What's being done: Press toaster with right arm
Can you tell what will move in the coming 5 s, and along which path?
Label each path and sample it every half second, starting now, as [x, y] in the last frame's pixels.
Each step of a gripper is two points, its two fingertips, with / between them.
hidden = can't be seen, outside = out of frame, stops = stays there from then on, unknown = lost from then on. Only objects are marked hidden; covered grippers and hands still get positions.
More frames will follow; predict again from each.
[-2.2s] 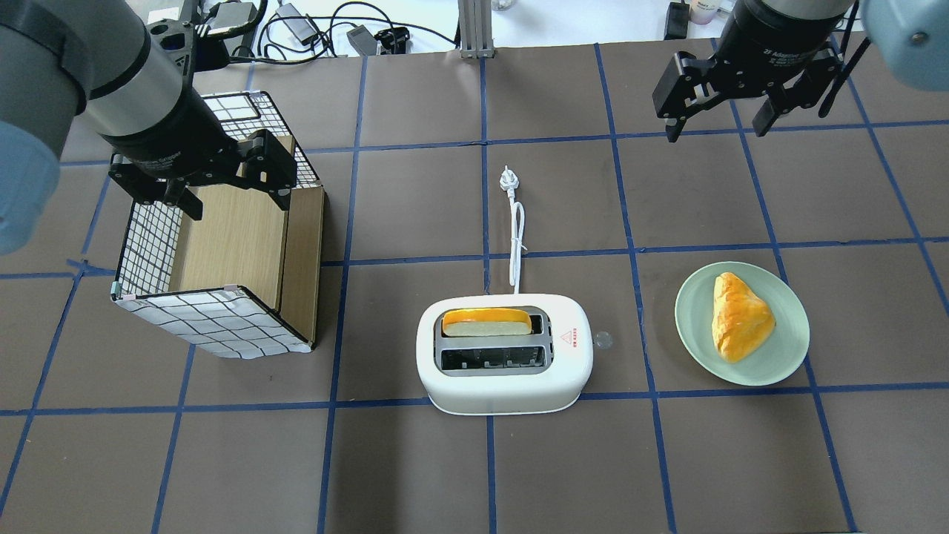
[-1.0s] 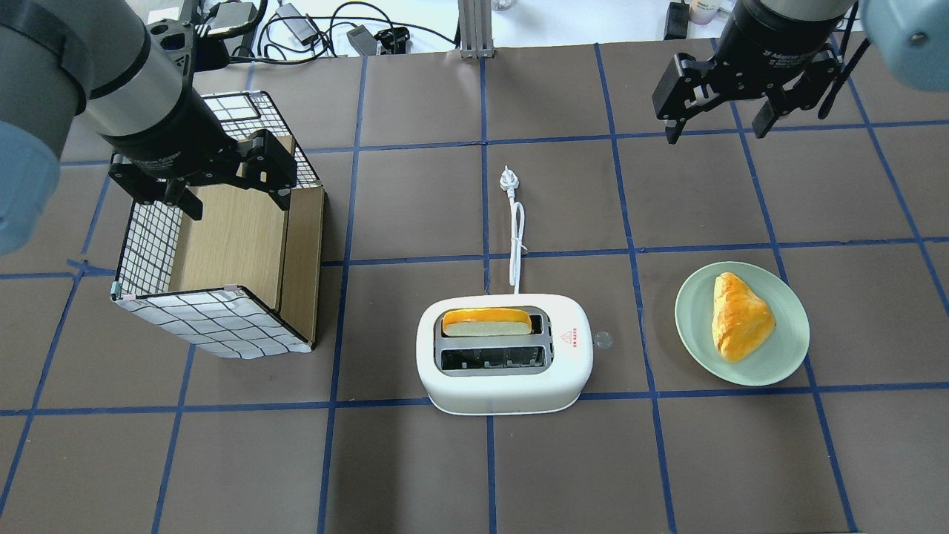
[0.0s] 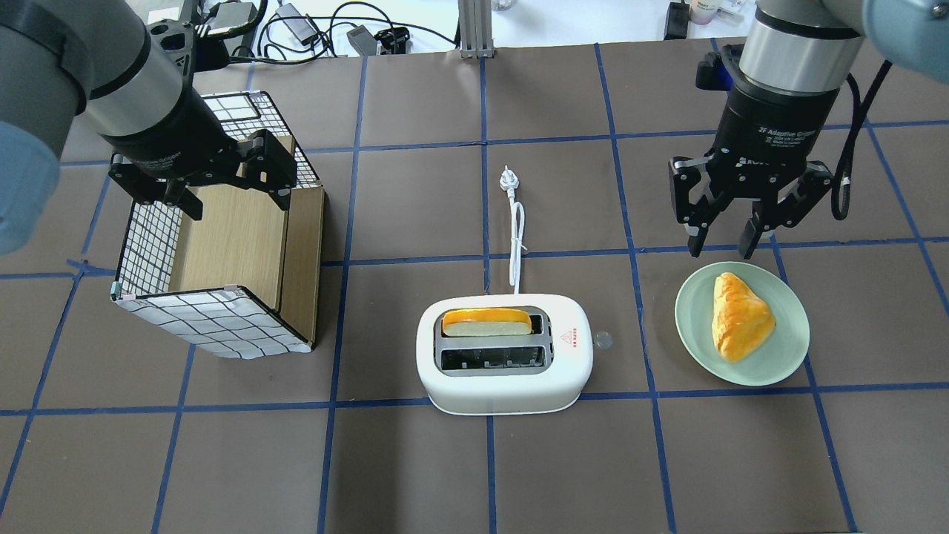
robot's right gripper: [687, 248]/[749, 250] [706, 281]/[708, 281] [656, 315]/[657, 315] [626, 326]/[626, 326] [612, 320]/[612, 320] [606, 318]/[606, 318] [607, 331]/[607, 331] [606, 337]/[607, 337] stops

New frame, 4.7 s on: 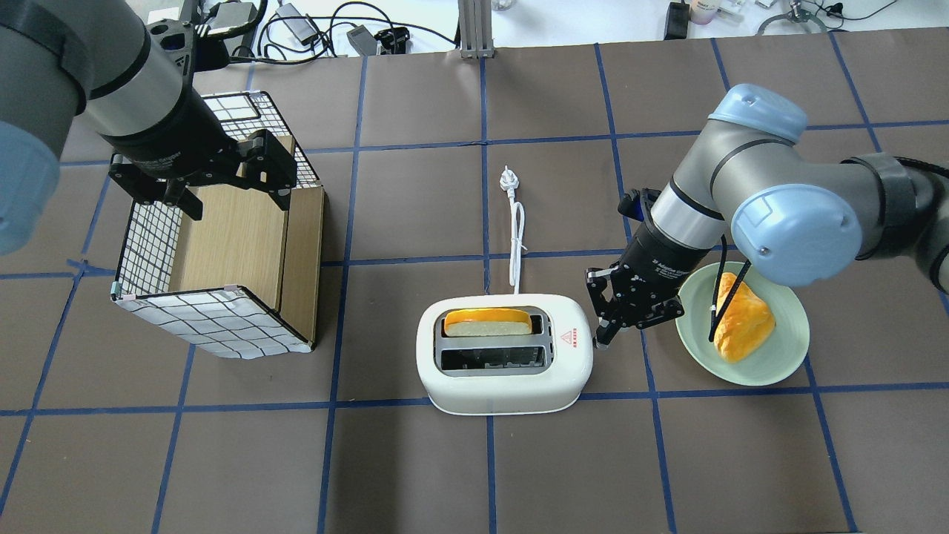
grey toaster lever: [602, 340] [602, 343] [599, 346] [596, 356] [595, 358] [600, 354] stops
robot's right gripper: [603, 338]/[603, 338] [601, 335]/[601, 336] [600, 339]/[600, 339] [598, 354]/[598, 354] [597, 355]/[598, 355] [602, 333]/[602, 333] [617, 291]/[617, 291] [657, 217]/[663, 219] [666, 155]/[715, 160] [676, 106]/[757, 99] [696, 116]/[777, 96]

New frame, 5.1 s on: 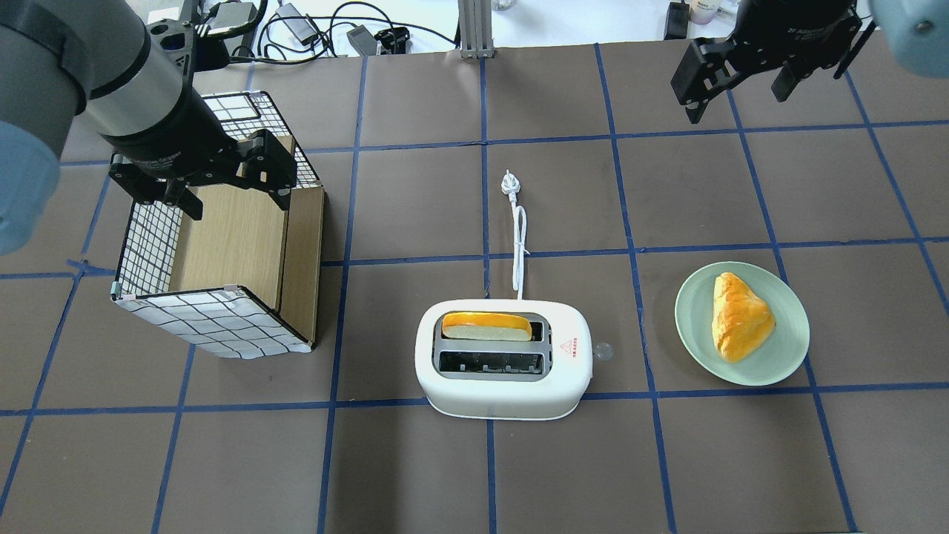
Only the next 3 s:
robot's right gripper: [698, 115]/[779, 95] [678, 100]/[763, 98] [666, 99]/[746, 99] [673, 93]/[754, 90] [675, 95]/[755, 92] [680, 131]/[763, 130] [679, 128]/[762, 127]

